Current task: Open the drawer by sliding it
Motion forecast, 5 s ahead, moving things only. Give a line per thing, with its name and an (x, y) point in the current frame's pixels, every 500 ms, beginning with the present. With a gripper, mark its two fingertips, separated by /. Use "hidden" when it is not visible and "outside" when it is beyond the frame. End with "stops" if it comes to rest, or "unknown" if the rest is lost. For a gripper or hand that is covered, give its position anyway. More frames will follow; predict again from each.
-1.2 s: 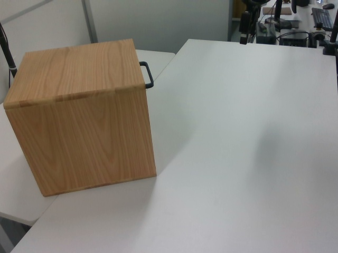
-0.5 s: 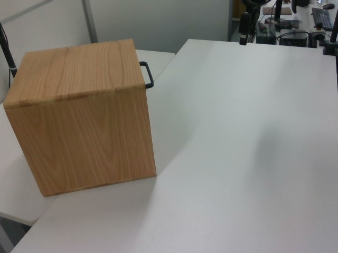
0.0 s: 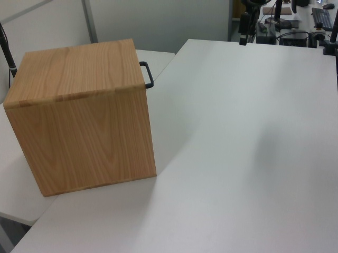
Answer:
wooden drawer with black handle: (115, 90) (115, 90) (115, 90) (115, 90) (115, 90) (115, 90) (115, 90) (115, 90) (127, 88) (156, 84) (172, 82)
gripper: (250, 36)/(243, 45) (243, 41)/(230, 46) (213, 44)/(191, 37) (182, 58)/(166, 51) (167, 70)/(152, 62) (157, 74)/(146, 68) (153, 78)/(145, 73) (149, 77)/(146, 74) (157, 75)/(154, 74) (193, 68)/(189, 67) (212, 57)/(212, 57)

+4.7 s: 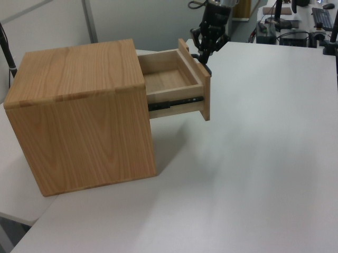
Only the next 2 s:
gripper: (203, 63)/(200, 63) (218, 59)/(217, 59) (231, 48)/(212, 47) (267, 23)/(246, 27) (264, 23)/(255, 33)

